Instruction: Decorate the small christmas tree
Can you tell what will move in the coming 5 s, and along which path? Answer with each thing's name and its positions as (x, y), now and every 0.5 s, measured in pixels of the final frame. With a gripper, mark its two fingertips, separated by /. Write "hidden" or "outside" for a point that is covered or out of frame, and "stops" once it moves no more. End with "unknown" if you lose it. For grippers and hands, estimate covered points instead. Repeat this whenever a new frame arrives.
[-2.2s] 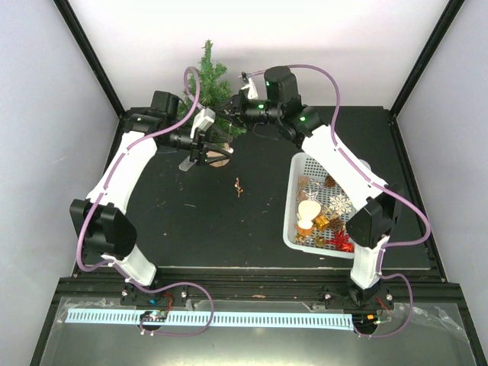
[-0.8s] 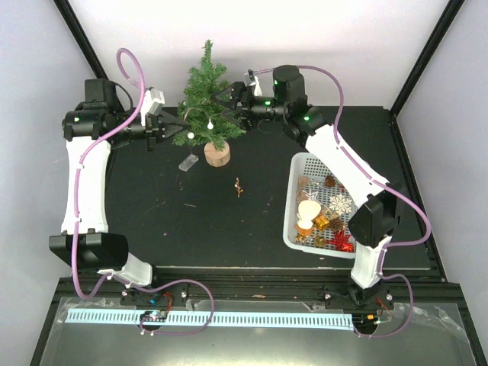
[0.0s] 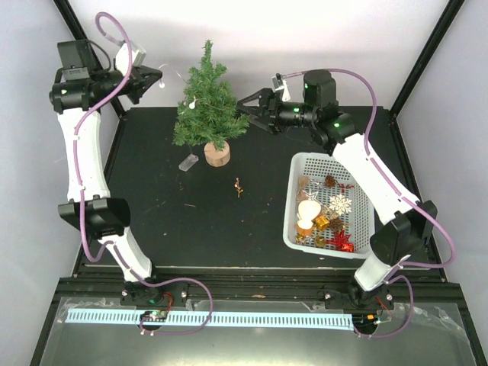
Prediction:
string lights with white bulbs: (188, 103) (192, 104) (195, 106) stops
small gold berry sprig: (239, 188) (239, 188) (239, 188) (239, 188) (239, 188) (239, 188) (239, 188) (239, 188) (239, 188) (240, 187) (242, 174)
robot's left gripper: (162, 75)/(162, 75) (171, 59)/(171, 59) (181, 54)/(182, 56) (184, 51)/(200, 67) (160, 50)/(183, 67) (132, 71)/(157, 82) (127, 106)/(152, 115) (127, 120)/(152, 127) (127, 126)/(151, 132) (126, 130)/(150, 136) (125, 131)/(149, 137)
robot's right gripper: (239, 105)/(249, 118) (239, 108)/(249, 121) (239, 116)/(249, 129) (239, 119)/(250, 133) (242, 117)/(254, 130) (240, 135)/(261, 138) (245, 177)/(260, 176) (238, 183)/(252, 183) (234, 182)/(247, 183) (239, 181)/(241, 181) (246, 182)/(246, 182)

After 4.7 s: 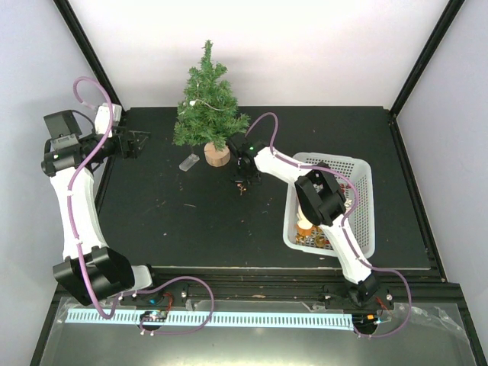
small gold berry sprig: (242, 186) (243, 165) (243, 133) (244, 124) (243, 119) (238, 117) (234, 120) (232, 123) stops
robot's left gripper: (126, 130)/(149, 136) (125, 131)/(148, 137) (129, 131)/(151, 137) (131, 133)/(152, 139) (133, 137)/(153, 142) (135, 141)/(155, 146) (135, 143)/(154, 148) (136, 144)/(155, 149) (136, 144)/(155, 149) (134, 144)/(153, 149) (121, 142)/(147, 153)
robot's right gripper: (241, 181)/(241, 181) (246, 166)/(246, 166) (242, 118)/(242, 118) (246, 116)/(246, 116) (245, 110)/(245, 110) (238, 103)/(238, 104) (232, 111)/(233, 112) (229, 110)/(234, 114) (230, 111)/(240, 121) (247, 97)/(258, 108) (293, 150)/(310, 156)

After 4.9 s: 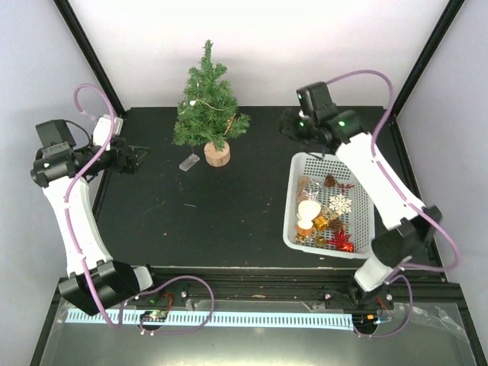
gold gift box ornament: (321, 222) (321, 222) (321, 222) (321, 223) (319, 223) (309, 191) (272, 132) (228, 100) (216, 84) (220, 79) (221, 93)
robot's left gripper: (125, 141)/(149, 151) (124, 150)/(147, 161) (131, 151)/(153, 162) (143, 148)/(164, 157) (148, 145)/(169, 154) (148, 145)/(169, 154) (149, 147)/(169, 155) (150, 149)/(170, 157) (151, 155)/(171, 162) (152, 158)/(172, 166) (152, 161)/(172, 168)
robot's right gripper: (279, 125)/(294, 132) (311, 202)/(327, 207) (312, 204)/(326, 208) (318, 217)/(328, 222) (321, 221)/(323, 222) (325, 211)/(325, 211) (280, 127)/(280, 127) (225, 109)/(225, 109) (222, 82)/(222, 82) (228, 80)/(228, 80) (227, 95)/(227, 95)

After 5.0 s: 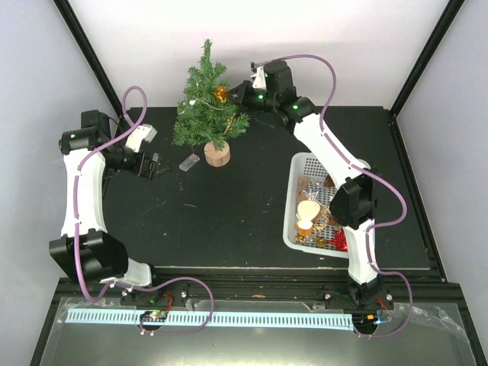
robot's left gripper: (152, 161)/(172, 168) (153, 166)/(172, 173) (153, 167)/(173, 174) (154, 168)/(173, 175) (155, 171)/(174, 177) (155, 171)/(174, 177) (151, 166)/(171, 172) (152, 160)/(171, 167) (155, 159)/(173, 167) (158, 155)/(174, 163) (159, 154)/(175, 162)
robot's right gripper: (227, 95)/(227, 95) (224, 95)/(224, 95) (222, 102)/(222, 102) (218, 97)/(224, 100) (219, 100)/(225, 103) (222, 93)/(230, 98) (255, 118)/(267, 122) (322, 216)/(337, 220) (328, 218)/(345, 227) (327, 214)/(341, 221) (331, 219)/(337, 222)

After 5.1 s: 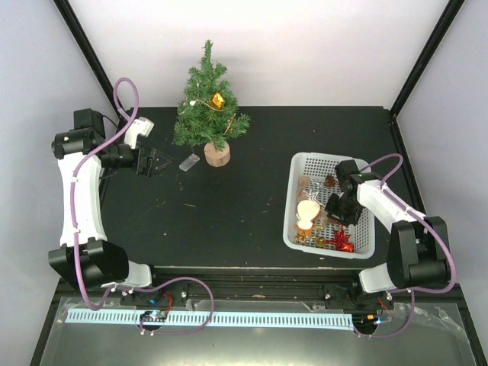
brown pine cone: (333, 218) (332, 186) (311, 157) (281, 156) (264, 160) (247, 164) (246, 164) (244, 163) (219, 145) (194, 128) (174, 114)
robot's left gripper: (158, 153)/(175, 162) (166, 141)/(183, 156) (211, 157)/(219, 181) (226, 147)/(233, 176) (238, 145)/(245, 176) (249, 149)/(252, 180) (251, 158)/(252, 177) (250, 163)/(250, 176) (245, 161)/(246, 173) (205, 131)/(211, 142) (171, 110)/(179, 118)
robot's right gripper: (331, 219)/(337, 222) (335, 195)/(341, 198) (313, 160)/(320, 163) (271, 165)/(276, 167) (256, 169)/(261, 170) (253, 169)/(257, 170) (250, 169)/(254, 170) (249, 169)/(253, 170) (255, 156)/(268, 160) (267, 155)/(280, 160) (266, 158)/(279, 164)

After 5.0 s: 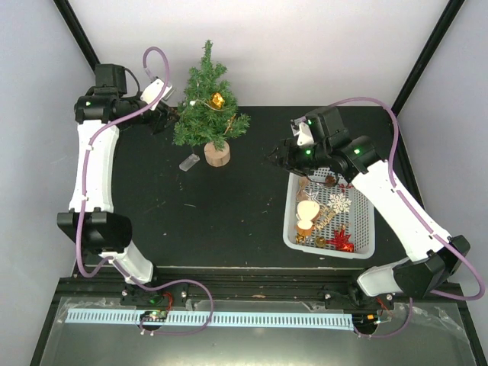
brown pine cone: (174, 114) (179, 110) (184, 114) (183, 118) (182, 122) (186, 123) stops
robot's left gripper: (171, 110)/(179, 118) (175, 108)/(183, 115) (181, 109)/(189, 116) (185, 112)/(193, 120) (184, 117)/(192, 125) (182, 116)/(190, 125) (174, 111)/(184, 120) (171, 125)/(179, 132) (176, 121)/(185, 128) (148, 116)/(165, 126) (153, 127)/(170, 138)
robot's right gripper: (266, 158)/(279, 164) (264, 159)/(277, 165) (263, 163)/(276, 169) (262, 164)/(274, 170) (260, 164)/(272, 170) (259, 167)/(271, 172) (260, 168)/(271, 173) (267, 178)/(272, 181) (280, 184)/(288, 187) (320, 211)/(336, 220) (318, 205)/(327, 217)

